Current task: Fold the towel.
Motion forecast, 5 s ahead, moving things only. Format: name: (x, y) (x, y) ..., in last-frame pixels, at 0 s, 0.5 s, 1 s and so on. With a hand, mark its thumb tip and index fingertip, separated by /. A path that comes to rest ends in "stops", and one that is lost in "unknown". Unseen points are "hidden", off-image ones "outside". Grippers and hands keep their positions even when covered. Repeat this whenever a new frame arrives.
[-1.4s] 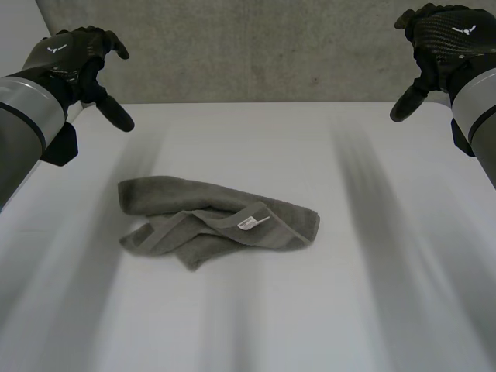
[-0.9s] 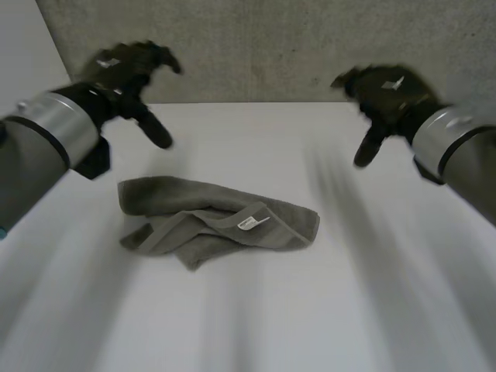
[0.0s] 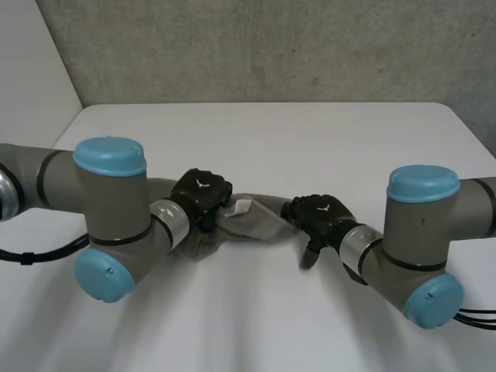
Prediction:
gray towel: (211, 215) (214, 204) (217, 194) (226, 203) (222, 213) (220, 215) (218, 215) (217, 216) (220, 216) (233, 220) (247, 225)
left robot hand: (213, 228)/(226, 204) (181, 197)/(194, 173) (149, 165)/(162, 142) (126, 182)/(140, 161) (107, 207)/(129, 153) (129, 246)/(159, 181) (161, 282)/(189, 229) (171, 281)/(191, 247) (169, 265)/(182, 253) (155, 245)/(167, 231) (140, 224)/(153, 208)
right robot hand: (305, 266)/(284, 215) (280, 238)/(255, 192) (256, 210)/(227, 168) (252, 234)/(211, 195) (281, 224)/(246, 185) (304, 206)/(279, 179) (315, 201)/(298, 186) (317, 205)/(304, 192) (319, 207)/(306, 193) (324, 218)/(305, 199) (329, 229)/(303, 204)

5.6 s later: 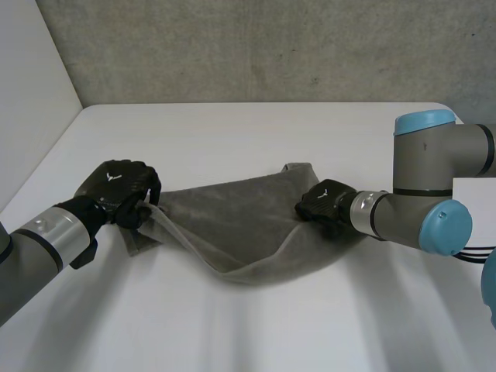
gray towel: (249, 226) (249, 218) (250, 209) (251, 200) (252, 194) (254, 192) (253, 191) (248, 192) (244, 192) (245, 191) (255, 192)
left robot hand: (143, 218)/(153, 204) (128, 195)/(139, 180) (137, 199)/(148, 186) (147, 203)/(157, 192) (153, 210)/(163, 197) (153, 219)/(164, 200) (149, 229)/(166, 203) (137, 239)/(170, 206) (120, 247)/(154, 210) (115, 243)/(142, 215) (118, 224)/(132, 211)
right robot hand: (328, 235)/(300, 213) (354, 217)/(328, 198) (352, 230)/(323, 199) (349, 242)/(318, 201) (353, 242)/(324, 201) (365, 223)/(345, 197) (371, 213)/(357, 195) (370, 215)/(357, 198) (369, 216)/(356, 199) (370, 215)/(357, 199) (383, 206)/(369, 189)

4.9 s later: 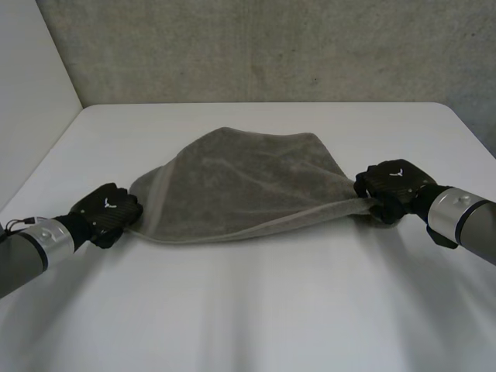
gray towel: (246, 189) (290, 203) (274, 124) (263, 124) (257, 164) (262, 175) (264, 170) (264, 175) (259, 67) (260, 78) (263, 127)
left robot hand: (122, 232)/(136, 219) (103, 192)/(114, 180) outside (133, 136)/(141, 125) (128, 171)/(135, 161) (122, 183)/(129, 174) (96, 151)/(105, 142) (77, 124)/(85, 111) outside outside outside
right robot hand: (374, 211)/(360, 195) (421, 184)/(403, 165) outside (363, 133)/(341, 108) (372, 196)/(353, 174) (397, 215)/(380, 198) (429, 170)/(416, 155) (442, 126)/(426, 104) outside outside outside

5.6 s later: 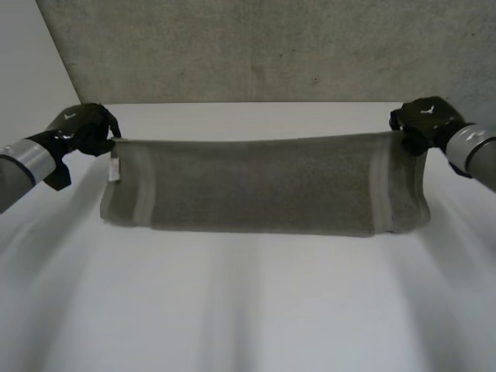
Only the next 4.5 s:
gray towel: (267, 186) (266, 191) (265, 196) (265, 196) (274, 199) (290, 204) (299, 207) (301, 207) (305, 207) (317, 211)
left robot hand: (111, 146)/(119, 137) (117, 166)/(131, 138) (124, 187)/(144, 138) (130, 188)/(142, 165) (134, 195)/(144, 174) (136, 210)/(149, 165) (142, 221)/(158, 161) (150, 223)/(167, 163) stops
right robot hand: (406, 143)/(394, 127) (405, 174)/(387, 140) (405, 206)/(380, 154) (411, 213)/(393, 182) (375, 213)/(354, 188) (311, 212)/(278, 178) (317, 220)/(282, 183) (384, 234)/(361, 205) (388, 235)/(371, 213) (391, 204)/(373, 183)

